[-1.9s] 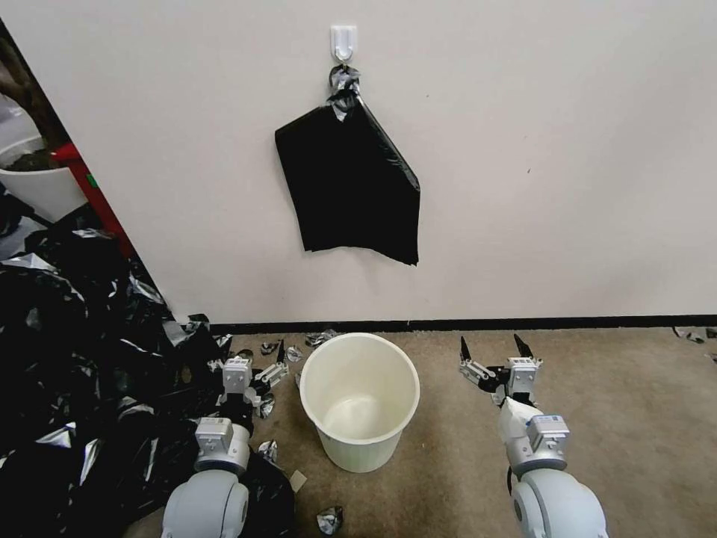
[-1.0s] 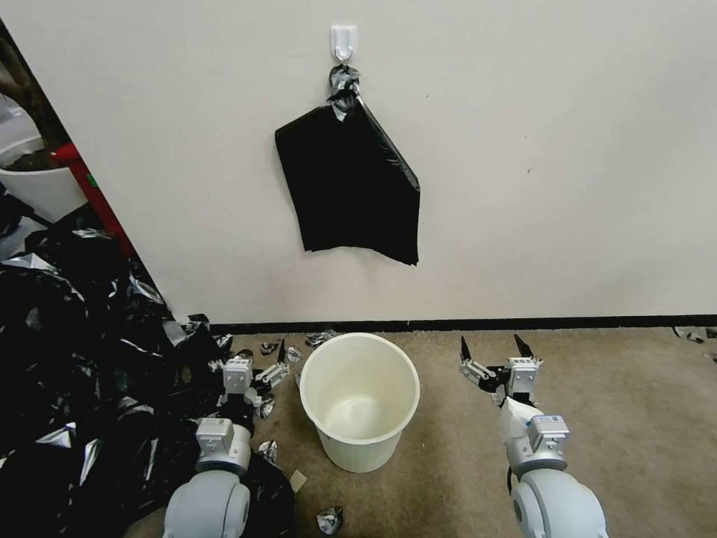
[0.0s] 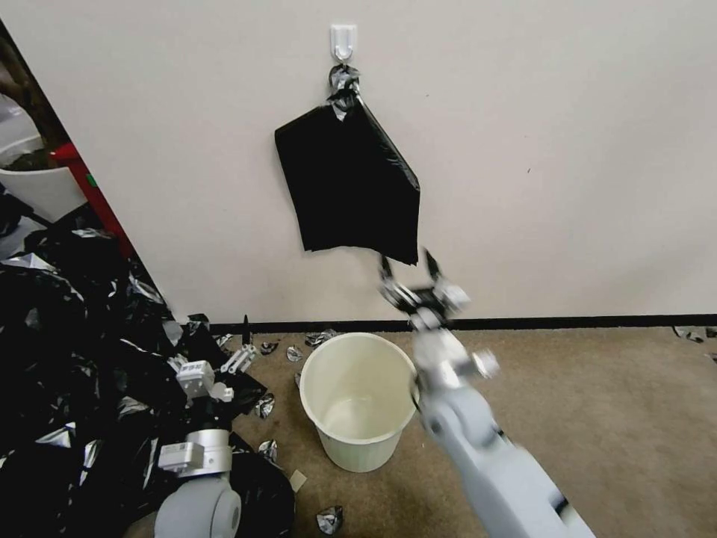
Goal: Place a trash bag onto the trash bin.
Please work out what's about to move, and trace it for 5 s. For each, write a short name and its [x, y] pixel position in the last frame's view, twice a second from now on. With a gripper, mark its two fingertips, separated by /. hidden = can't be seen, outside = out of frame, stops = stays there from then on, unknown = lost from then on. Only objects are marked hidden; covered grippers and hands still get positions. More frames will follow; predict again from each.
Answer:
black trash bag: [347, 179] [347, 179] [347, 179] [347, 179] [347, 179] [347, 179] [345, 173] [337, 156] [330, 140] [335, 156] [340, 173]
robot's left gripper: [189, 324]/[246, 316] [181, 334]/[239, 326] [175, 334]/[234, 327] [172, 329]/[232, 323] [165, 330]/[226, 323] [165, 333]/[225, 325] [168, 336]/[228, 327] [161, 341]/[221, 331] stops
robot's right gripper: [434, 258]/[392, 259] [370, 166]/[332, 161] [349, 120]/[310, 106] [345, 116]/[306, 100] [345, 105]/[315, 90] [343, 104]/[335, 100] [350, 99]/[349, 99] [322, 87]/[321, 87] [303, 179]/[302, 179] [298, 266]/[298, 266] [353, 229]/[347, 232]

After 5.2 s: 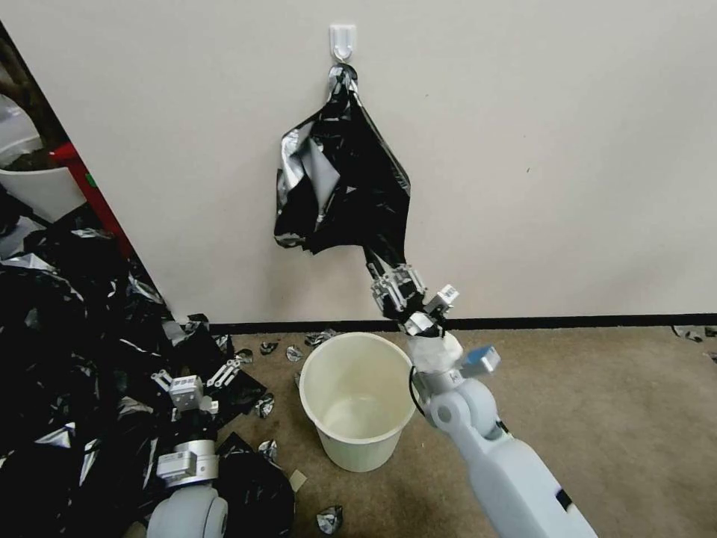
black trash bag: [342, 179] [339, 183] [338, 183] [340, 183] [342, 184] [345, 184] [347, 184] [346, 184] [342, 184] [338, 184] [335, 204]
robot's left gripper: [172, 343]/[229, 335] [178, 339]/[234, 332] [167, 343]/[224, 334] [165, 338]/[223, 329] [171, 312]/[229, 304] [229, 178]/[283, 196] [271, 152]/[316, 178] [277, 146]/[319, 168] [287, 160]/[309, 171] [294, 177]/[295, 177] [291, 223]/[291, 223]
robot's right gripper: [379, 240]/[365, 246] [370, 185]/[318, 209] [342, 155]/[286, 182] [344, 167]/[309, 183] [338, 165]/[330, 168] [339, 178]/[338, 178] [341, 178]/[341, 178] [342, 175]/[342, 175] [350, 170]/[349, 170] [363, 178]/[362, 178] [387, 240]/[387, 240]

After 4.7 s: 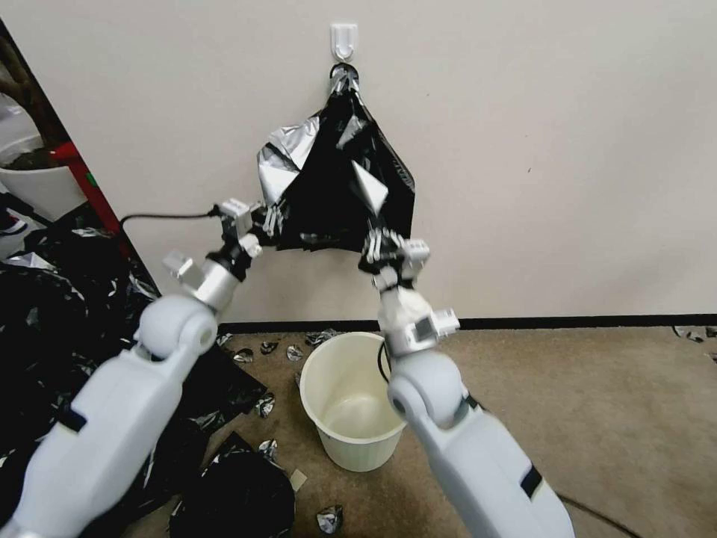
black trash bag: [336, 184] [334, 217] [345, 261] [371, 313] [375, 333] [379, 343] [367, 368] [359, 388] [354, 403] [352, 410] [351, 408]
robot's left gripper: [294, 185]/[294, 185] [290, 235]/[290, 235] [295, 231]/[295, 231] [325, 301]/[325, 301] [338, 330]/[339, 330] [342, 353]/[342, 353] [316, 374]/[316, 374] [296, 407]/[296, 407] [289, 425]/[289, 425] [294, 427]/[294, 427] [297, 426]/[297, 426]
robot's right gripper: [370, 205]/[370, 205] [390, 247]/[390, 247] [411, 229]/[411, 229] [421, 279]/[421, 279] [434, 296]/[433, 296] [424, 310]/[424, 310] [422, 376]/[422, 376] [428, 416]/[427, 416] [428, 436]/[428, 436] [425, 431]/[425, 431] [425, 430]/[423, 430]

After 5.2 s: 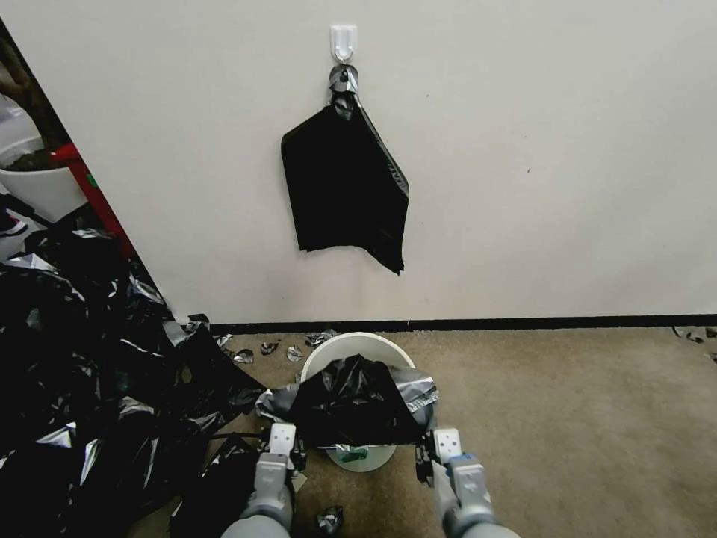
black trash bag: [351, 406] [351, 406] [351, 406] [352, 407] [343, 400] [334, 385] [347, 372] [361, 368] stops
cream plastic trash bin: [360, 401] [360, 401] [360, 401] [360, 401] [356, 396] [357, 389] [372, 387] [385, 387] stops
robot's left gripper: [285, 426]/[296, 427] [257, 402]/[298, 406] [247, 354]/[302, 355] [189, 325]/[248, 313] [185, 328]/[244, 315] [186, 335]/[244, 320] [197, 345]/[253, 329] [194, 349]/[250, 332] [193, 349]/[247, 332] [252, 349]/[298, 339] [304, 365]/[347, 356]
robot's right gripper: [432, 432]/[419, 434] [453, 393]/[409, 397] [415, 319]/[376, 330] [407, 333]/[379, 348] [395, 342]/[384, 348] [410, 360]/[407, 360] [432, 383]/[427, 379] [424, 347]/[393, 339] [409, 369]/[367, 365] [393, 361]/[372, 360] [392, 357]/[392, 357]

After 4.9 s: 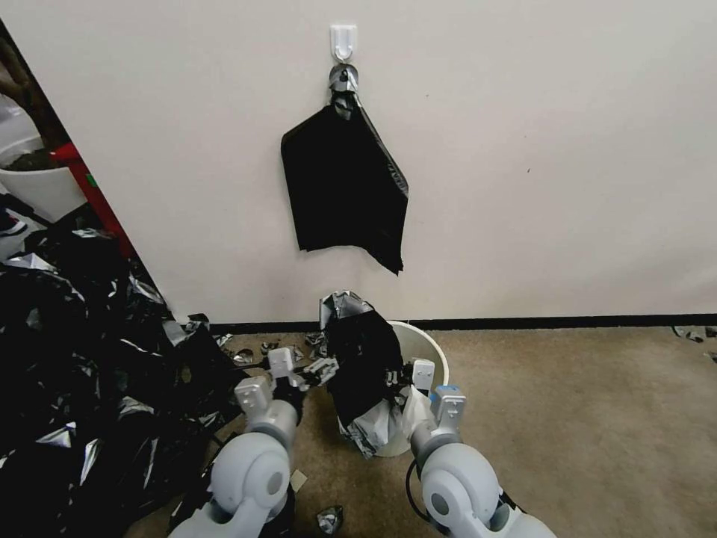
black trash bag: [364, 371] [361, 372] [361, 369] [369, 354] [362, 347] [356, 341] [352, 337] [357, 344] [362, 350] [366, 355] [375, 362]
cream plastic trash bin: [390, 388] [390, 388] [387, 389] [373, 381] [364, 365] [355, 349] [349, 338] [357, 346] [360, 356] [362, 366] [366, 380]
robot's left gripper: [295, 359]/[338, 349] [323, 374]/[362, 368] [336, 383]/[351, 381] [322, 361]/[324, 361] [303, 319]/[304, 319] [302, 318]/[304, 318] [297, 314]/[299, 314] [308, 320]/[309, 320] [313, 326]/[315, 326] [314, 335]/[316, 335] [325, 341]/[327, 341]
robot's right gripper: [389, 360]/[388, 360] [394, 355]/[393, 355] [398, 351]/[397, 351] [418, 331]/[418, 331] [423, 361]/[423, 361] [420, 358]/[420, 358] [434, 365]/[410, 368] [425, 335]/[381, 363] [398, 318]/[367, 345] [383, 314]/[373, 322] [415, 310]/[415, 310]

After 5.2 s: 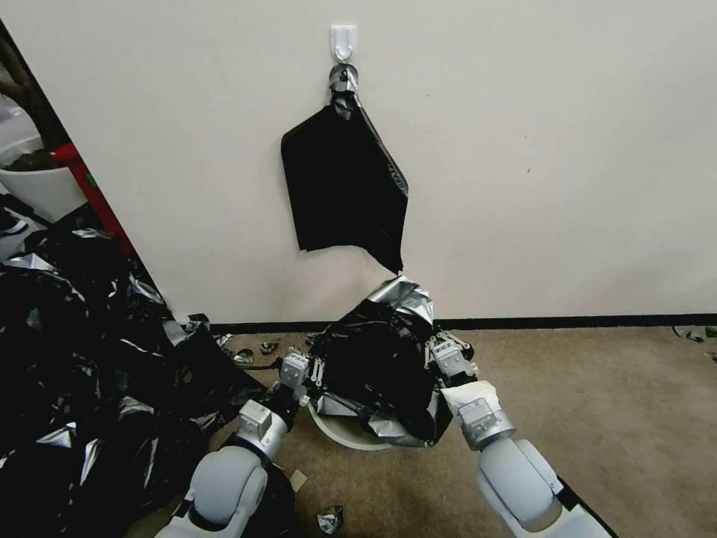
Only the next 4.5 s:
black trash bag: [379, 365] [367, 359] [362, 344] [362, 345] [362, 344] [361, 336] [361, 327] [354, 342] [366, 331] [362, 329]
cream plastic trash bin: [367, 386] [362, 356] [358, 347] [358, 345] [358, 344] [357, 336] [355, 328] [353, 327] [363, 330] [360, 327]
robot's left gripper: [328, 338]/[330, 339] [316, 312]/[317, 312] [306, 315]/[308, 315] [306, 317]/[307, 317] [300, 314]/[301, 314] [299, 307]/[300, 307] [299, 307]/[300, 307] [299, 308]/[300, 308] [310, 316]/[312, 316] [308, 312]/[309, 312]
robot's right gripper: [425, 316]/[425, 316] [418, 340]/[418, 340] [419, 319]/[405, 325] [449, 331]/[414, 332] [481, 326]/[434, 320] [393, 356]/[352, 387] [380, 369]/[363, 381] [341, 418]/[341, 418] [372, 383]/[372, 383] [381, 391]/[378, 398]

